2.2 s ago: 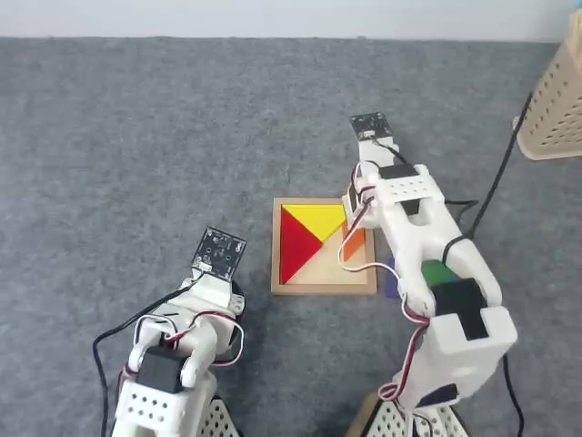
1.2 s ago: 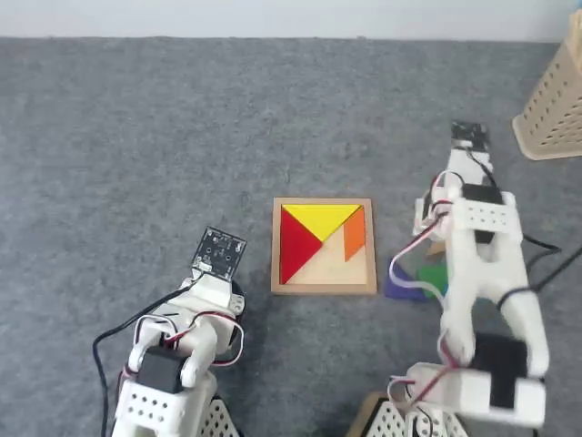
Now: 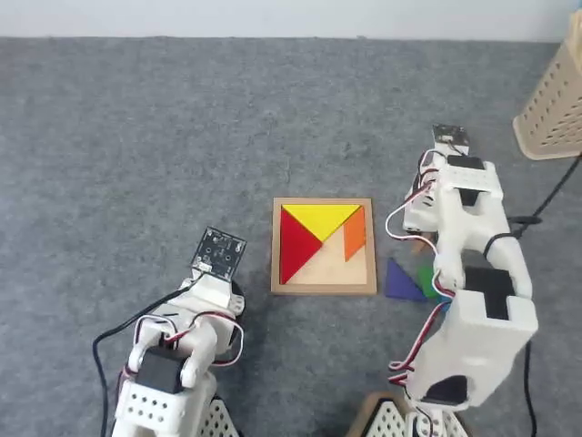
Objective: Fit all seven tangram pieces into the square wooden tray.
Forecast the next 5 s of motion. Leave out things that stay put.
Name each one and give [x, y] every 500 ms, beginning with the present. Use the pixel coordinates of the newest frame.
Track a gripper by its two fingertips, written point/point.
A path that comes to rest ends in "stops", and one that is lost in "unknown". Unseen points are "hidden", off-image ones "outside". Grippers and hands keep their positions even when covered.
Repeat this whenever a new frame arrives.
small tan triangle: [421, 244] [414, 236] [344, 236] [344, 236] [341, 240] [336, 244] [336, 244] [336, 244] [336, 244] [336, 244] hidden
green square: [436, 279] [436, 279] [436, 279] [436, 279] [436, 279] [436, 279] [436, 279] [436, 279] hidden [436, 283] [403, 279]
right gripper: [411, 236]/[431, 238] [404, 229]/[424, 230] [334, 231]/[354, 226] [333, 231]/[353, 226] [327, 234]/[349, 228] [323, 236]/[346, 230] [348, 235]/[372, 231] [403, 266]/[428, 261] [412, 289]/[441, 279] [419, 289]/[447, 277] [388, 284]/[415, 270]

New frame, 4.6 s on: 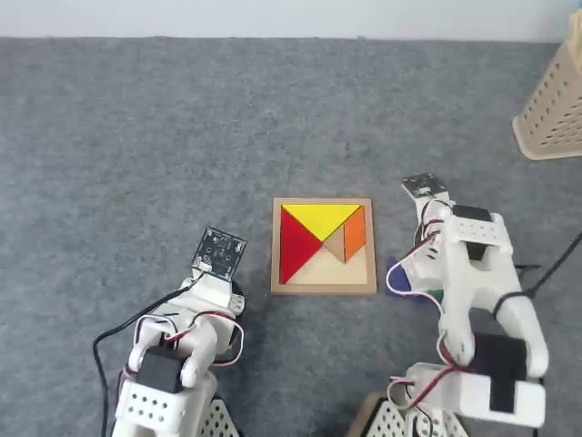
square wooden tray: [324, 246] [324, 246] [324, 246] [324, 246] [325, 245] [329, 242] [332, 239] stops
orange parallelogram: [355, 234] hidden hidden hidden hidden [359, 227] [360, 223] [361, 222] hidden hidden hidden
green square: [436, 283] [395, 278] [354, 272] [329, 267] [326, 264] [327, 261] [328, 260] [331, 257] [335, 255] stops
right gripper: [420, 288]/[448, 276] [380, 283]/[407, 268] [340, 279]/[366, 261] [315, 275]/[340, 256] [314, 272]/[338, 253] [314, 271]/[339, 251] [314, 269]/[340, 250] [320, 264]/[344, 245] [329, 256]/[352, 239] [338, 251]/[360, 235] [366, 245]/[389, 233]

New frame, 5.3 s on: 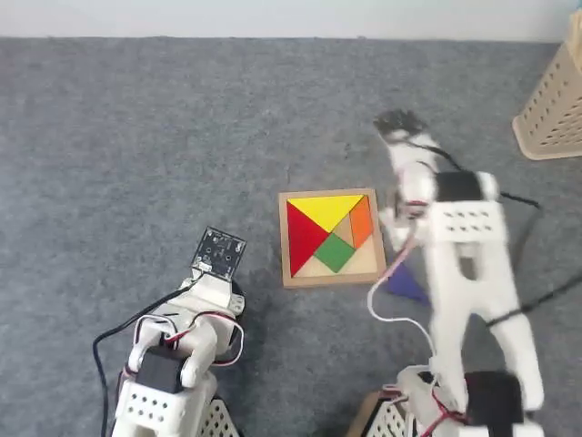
small blue triangle: hidden [454, 303] hidden [455, 288] [452, 278] [447, 274] [447, 273] [447, 272] hidden [432, 239] [432, 240]
right gripper: [397, 246]/[420, 236] [444, 292]/[471, 290] [451, 309]/[476, 297] [461, 299]/[482, 288] [444, 255]/[468, 249] [429, 257]/[454, 246] [437, 278]/[457, 260] [446, 284]/[456, 260] [436, 272]/[450, 253] [419, 245]/[442, 237] [415, 235]/[440, 231]

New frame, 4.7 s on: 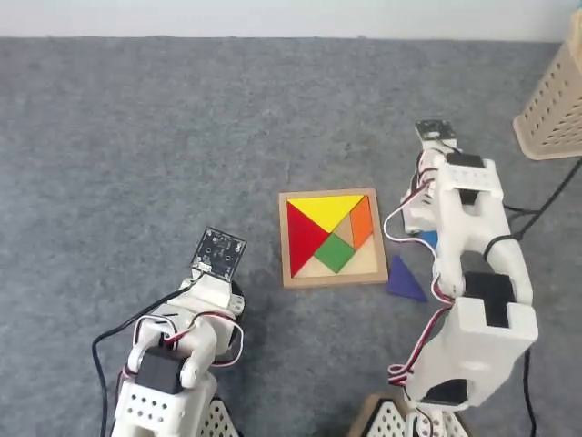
small blue triangle: [432, 239] [432, 241] [433, 242] [433, 241] [434, 240] [444, 238] [449, 238] [443, 233] stops
right gripper: [415, 234]/[439, 230] [415, 236]/[440, 232] [416, 238]/[442, 233] [416, 238]/[442, 231] [416, 238]/[441, 229] [427, 237]/[452, 231] [435, 239]/[460, 234] [424, 230]/[451, 227] [418, 224]/[447, 222] [422, 226]/[451, 225] [429, 226]/[454, 227]

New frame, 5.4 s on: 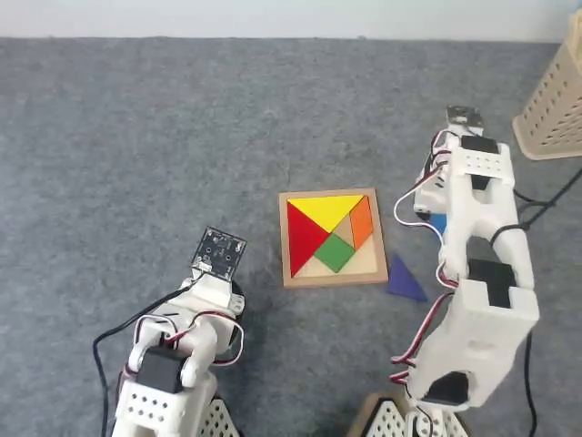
small blue triangle: [439, 223] [442, 220] [442, 229] [432, 225] [313, 262] [312, 266] [310, 271] [313, 270] stops
right gripper: [423, 215]/[450, 217] [426, 212]/[453, 215] [429, 224]/[452, 226] [396, 224]/[416, 221] [324, 255]/[335, 239] [309, 273]/[316, 254] [309, 279]/[315, 259] [310, 263]/[318, 244] [311, 247]/[321, 228] [349, 241]/[364, 224] [379, 267]/[401, 251]

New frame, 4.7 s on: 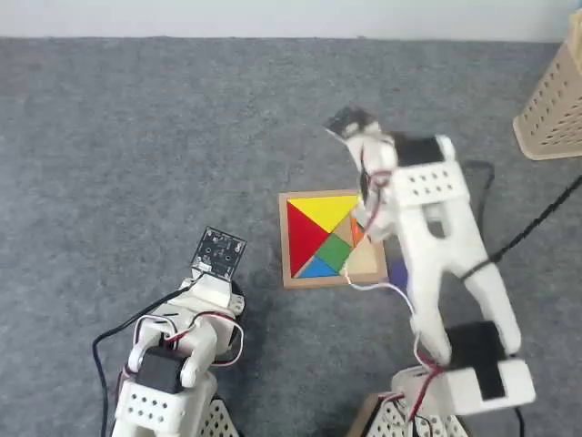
purple triangle: [403, 281] hidden hidden [421, 280] [417, 260] [416, 245] [421, 248] [420, 248] [424, 247] [442, 247] [443, 251]
right gripper: [374, 240]/[393, 226] [382, 284]/[406, 267] [384, 293]/[411, 276] [403, 286]/[429, 272] [403, 264]/[429, 252] [401, 250]/[428, 239] [405, 251]/[433, 241] [404, 252]/[432, 241] [406, 252]/[435, 242] [422, 251]/[453, 245] [426, 251]/[456, 246]

